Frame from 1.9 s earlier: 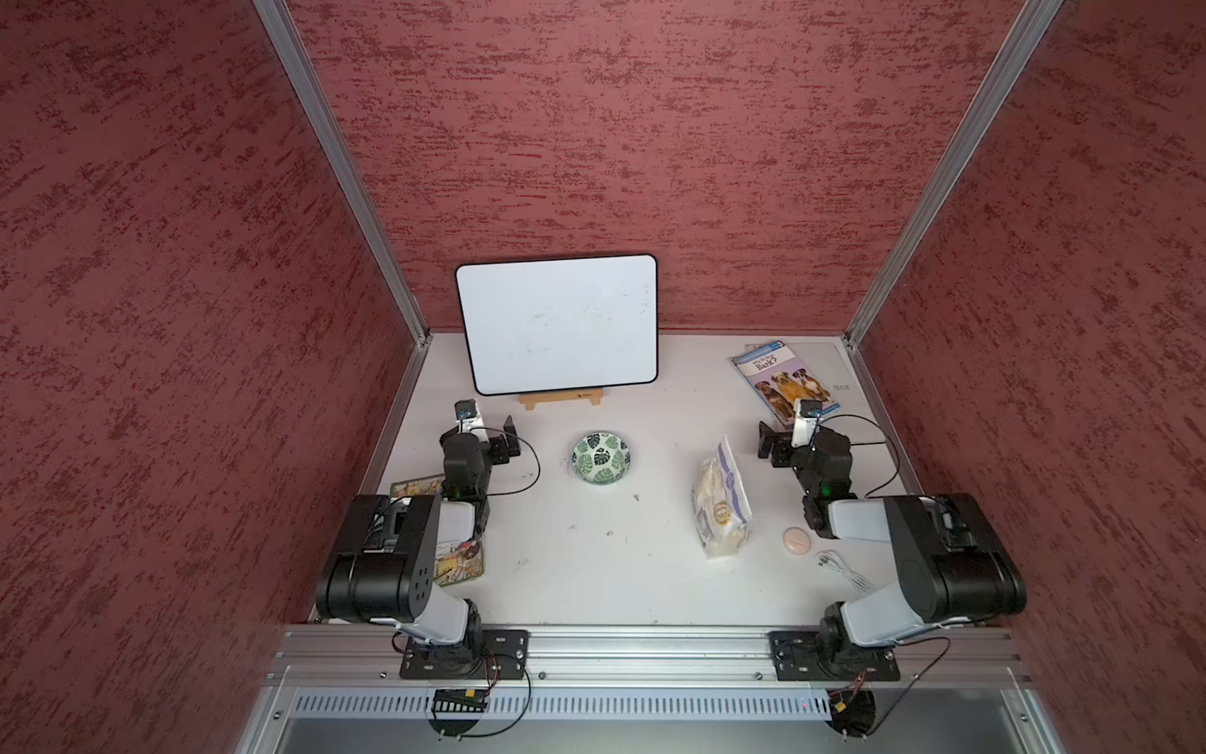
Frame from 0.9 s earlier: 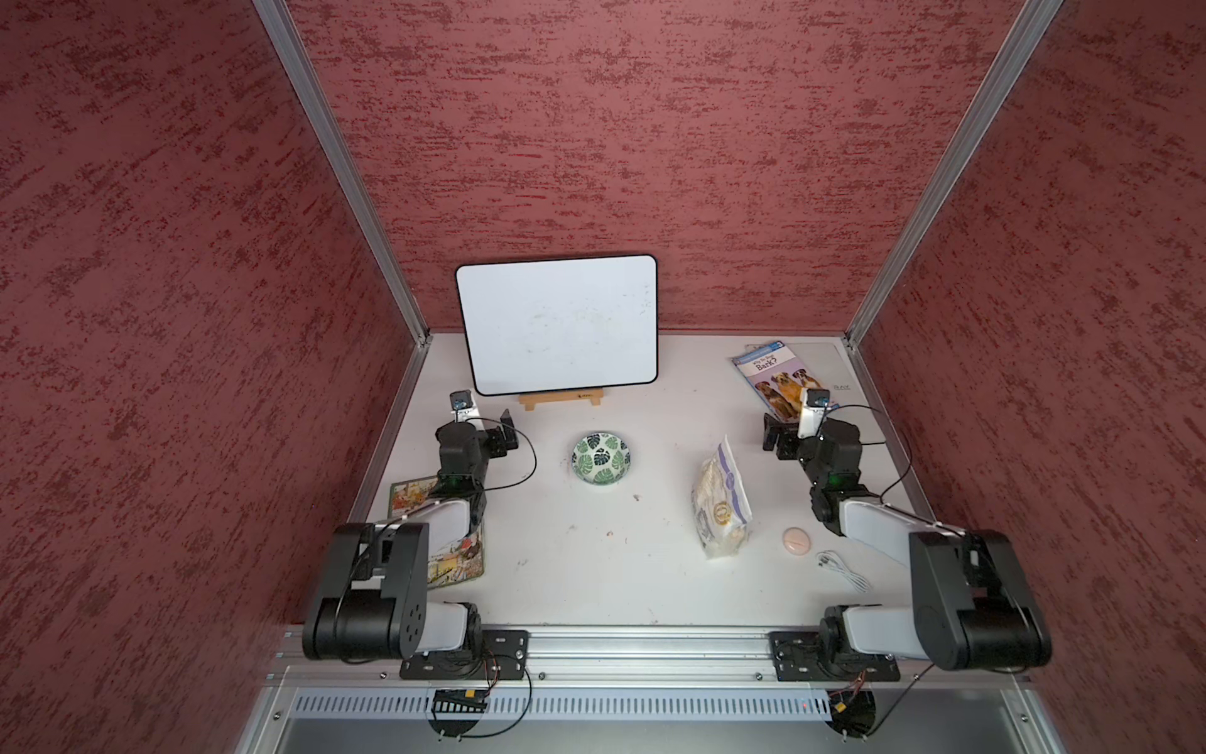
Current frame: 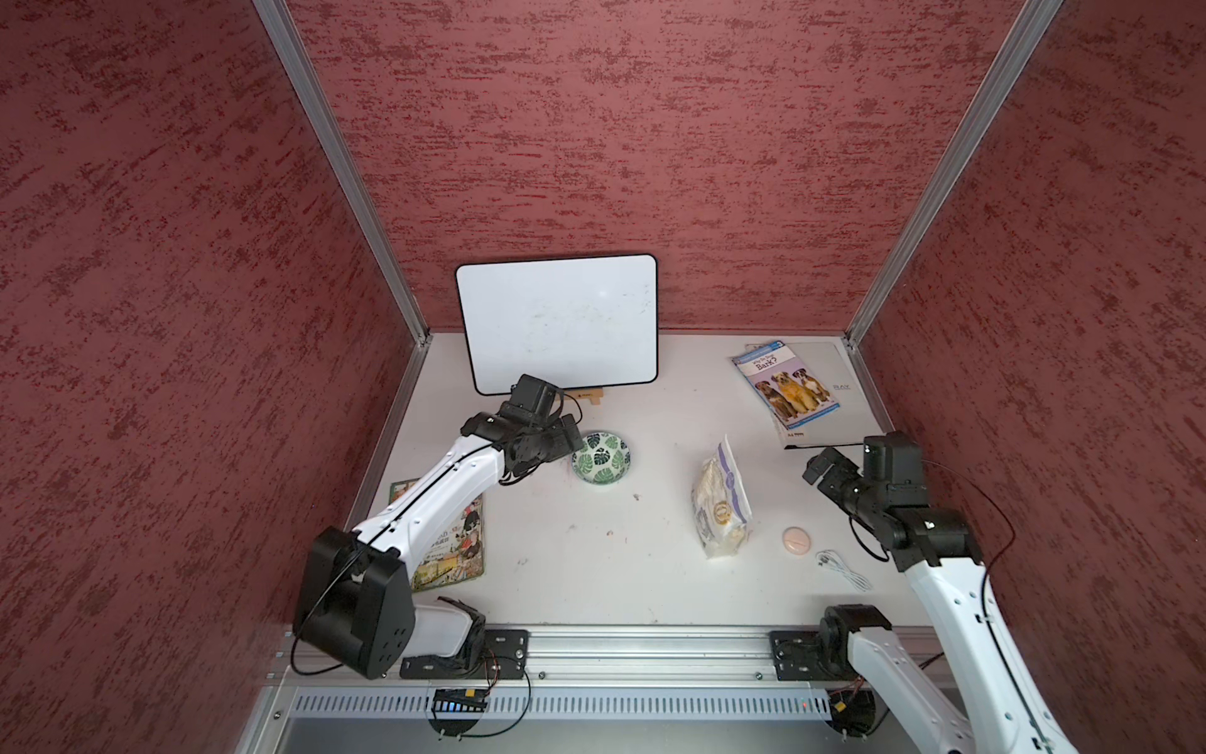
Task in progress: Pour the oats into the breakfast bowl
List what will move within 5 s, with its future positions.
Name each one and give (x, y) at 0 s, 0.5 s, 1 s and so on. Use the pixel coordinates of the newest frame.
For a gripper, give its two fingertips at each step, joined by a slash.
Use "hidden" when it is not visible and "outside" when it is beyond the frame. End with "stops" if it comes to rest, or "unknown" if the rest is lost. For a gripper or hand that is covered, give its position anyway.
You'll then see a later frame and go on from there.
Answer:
green leaf-patterned bowl: (601, 456) (601, 456) (601, 456) (610, 484) (617, 527) (617, 536) stops
robot's left gripper: (536, 456)/(577, 438) (564, 473)/(593, 460) (580, 477)/(589, 474) (587, 495)/(589, 494) (590, 548)/(593, 547) (574, 546)/(597, 537) (669, 457)/(695, 452) (731, 473)/(753, 472) (726, 472)/(742, 471) stops
robot's right gripper: (811, 461)/(853, 495) (800, 484)/(842, 517) (795, 489)/(833, 522) (793, 487)/(832, 521) (786, 484)/(827, 515) (780, 470)/(802, 486) (797, 472)/(818, 490) (805, 489)/(824, 511) (801, 492)/(820, 513) (798, 490)/(817, 511) (788, 488)/(806, 507)

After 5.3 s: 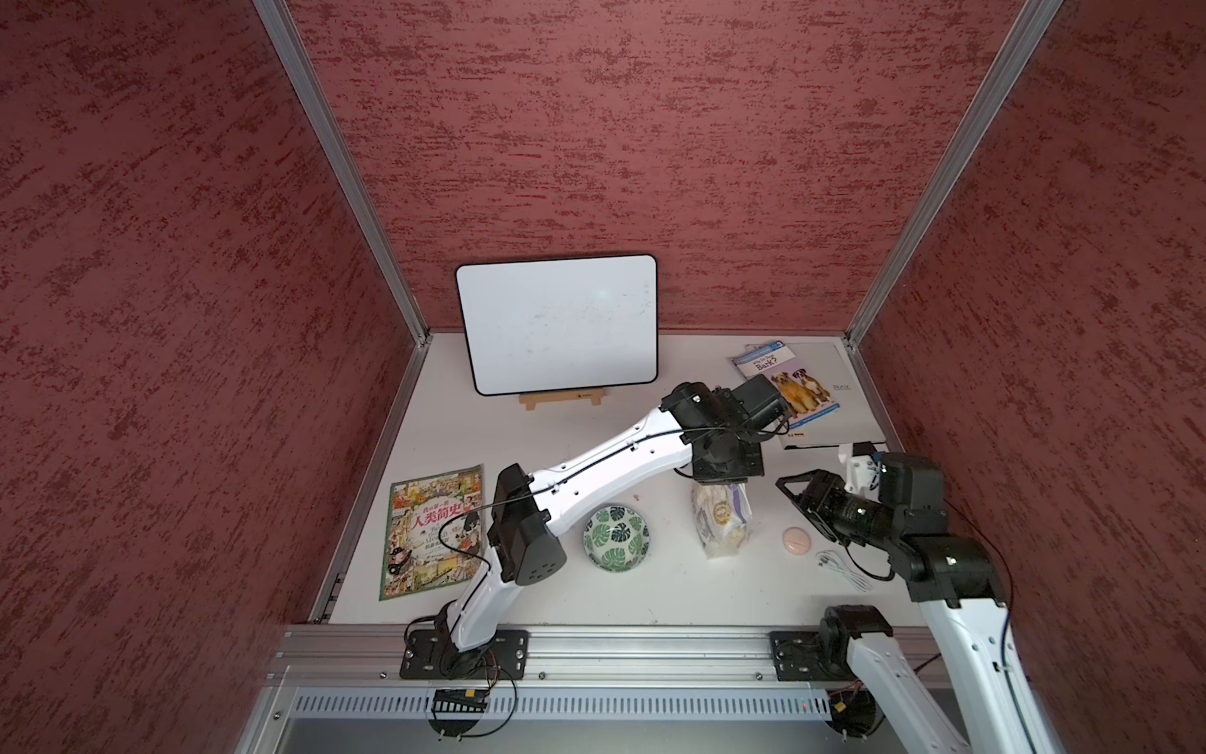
robot's left gripper: (737, 475)/(738, 474) (728, 476)/(729, 476) (731, 476)/(732, 475) (730, 475)/(731, 475) (728, 475)/(729, 475) (720, 478)/(721, 478) (727, 472)/(741, 469) (710, 465)/(733, 462) (707, 465)/(727, 462) (715, 474)/(716, 474) (707, 457)/(708, 457)
robot's right gripper: (777, 482)/(792, 499) (751, 474)/(764, 484) (734, 476)/(741, 480) (733, 480)/(737, 482) (734, 482)/(735, 482) (761, 473)/(762, 473) (752, 474)/(752, 474) (751, 477)/(752, 477) (749, 476)/(750, 476) (747, 470)/(748, 470) (754, 456)/(755, 456)

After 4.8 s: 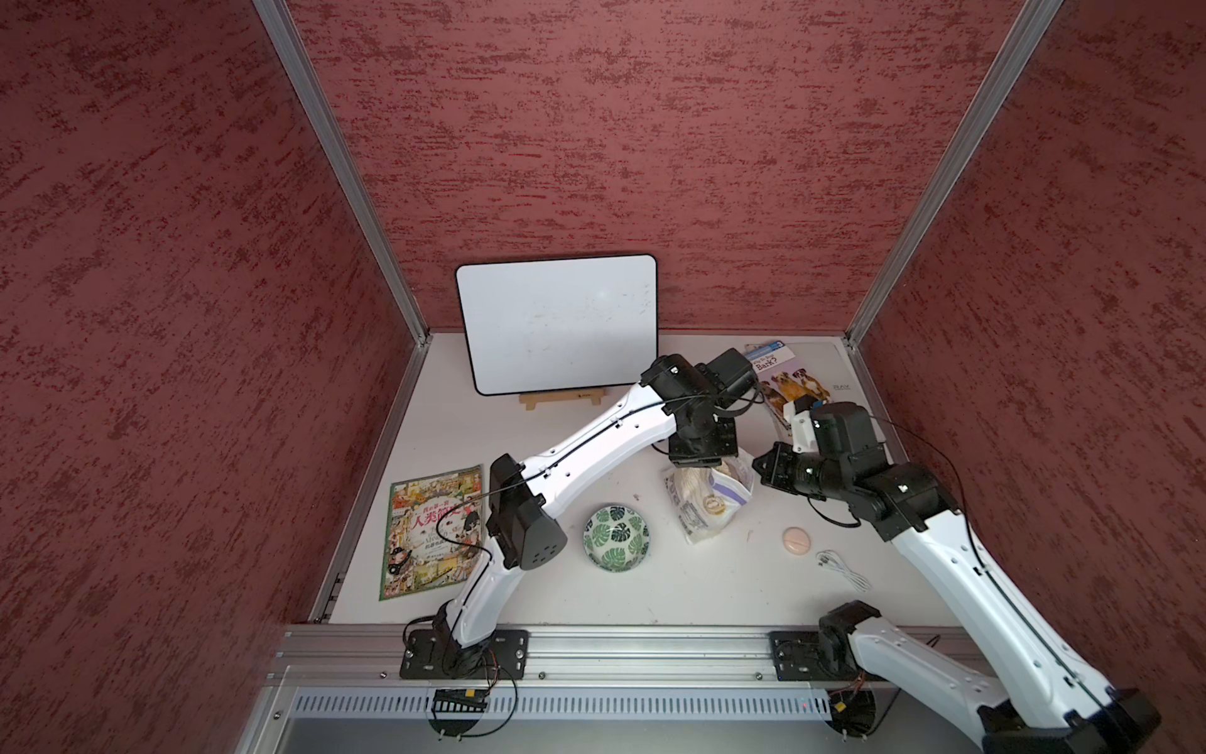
clear bag of oats: (709, 494) (703, 486) (675, 479) (672, 462) (669, 457) (669, 456) (666, 452) (661, 447) (661, 449) (673, 452) (690, 462)
robot's left gripper: (714, 463)/(714, 463) (698, 457)/(698, 456) (678, 445)/(678, 445) (671, 428)/(671, 428) (668, 426)/(668, 426) (667, 425)/(667, 425) (662, 426)/(662, 426) (658, 426)/(659, 426) (656, 426)/(656, 426) (644, 421)/(671, 409) (571, 474)/(607, 458)
robot's right gripper: (754, 463)/(755, 463) (735, 436)/(756, 442) (727, 478)/(761, 484) (699, 503)/(735, 493) (685, 503)/(722, 484) (662, 508)/(697, 481) (652, 490)/(688, 466) (654, 472)/(679, 458) (656, 472)/(678, 459) (669, 482)/(690, 468) (692, 494)/(713, 478)

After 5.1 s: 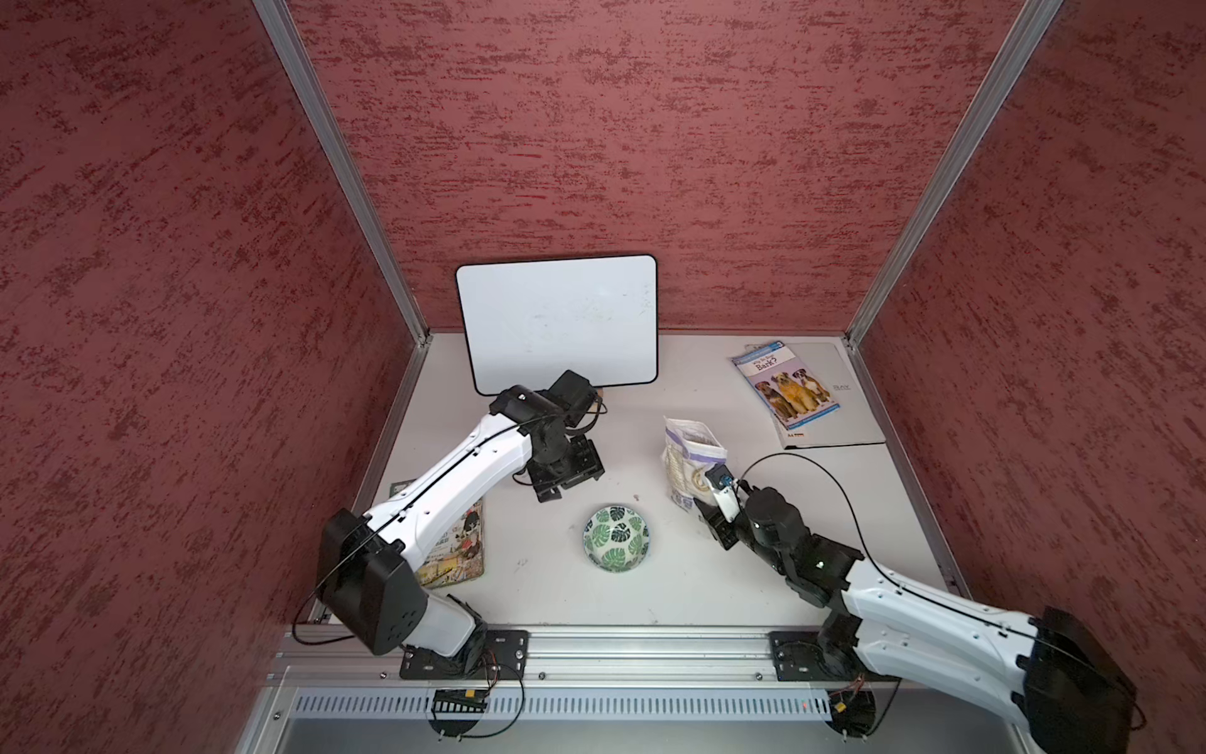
clear bag of oats: (693, 464) (702, 476) (707, 483) (706, 495) (705, 520) (705, 537) (705, 544) (704, 537) (702, 531) (700, 525) (697, 522)
robot's left gripper: (562, 494)/(596, 478) (578, 529)/(608, 518) (576, 544)/(598, 535) (580, 542)/(593, 536) (584, 537)/(597, 531) (590, 530)/(605, 521) (579, 523)/(603, 507) (559, 518)/(583, 502) (553, 516)/(578, 500) stops
robot's right gripper: (695, 499)/(716, 482) (707, 508)/(727, 488) (716, 515)/(735, 493) (720, 529)/(736, 504) (728, 552)/(736, 522) (731, 560)/(732, 528) (735, 570)/(732, 537) (728, 544)/(725, 513) (739, 543)/(733, 511) (727, 532)/(720, 501) (718, 526)/(709, 495)

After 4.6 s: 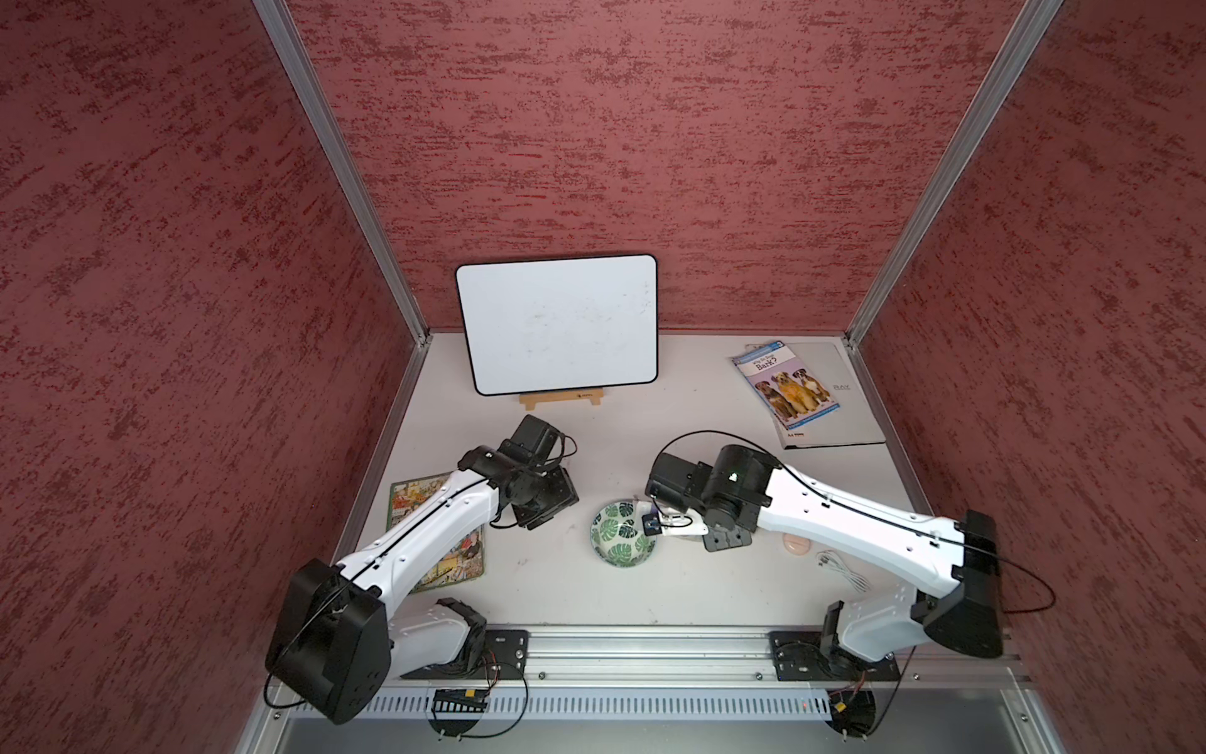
clear bag of oats: (699, 524) (696, 521) (694, 517) (695, 509) (697, 503) (698, 502) (699, 501) (699, 499) (697, 497) stops
robot's right gripper: (723, 529)/(715, 498) (718, 524)/(708, 494) (713, 520)/(701, 491) (715, 515)/(702, 488) (715, 511)/(700, 486) (708, 511)/(692, 488) (716, 512)/(699, 490) (716, 512)/(699, 490) (715, 509)/(697, 489) (715, 504)/(697, 484) (711, 500)/(693, 480)

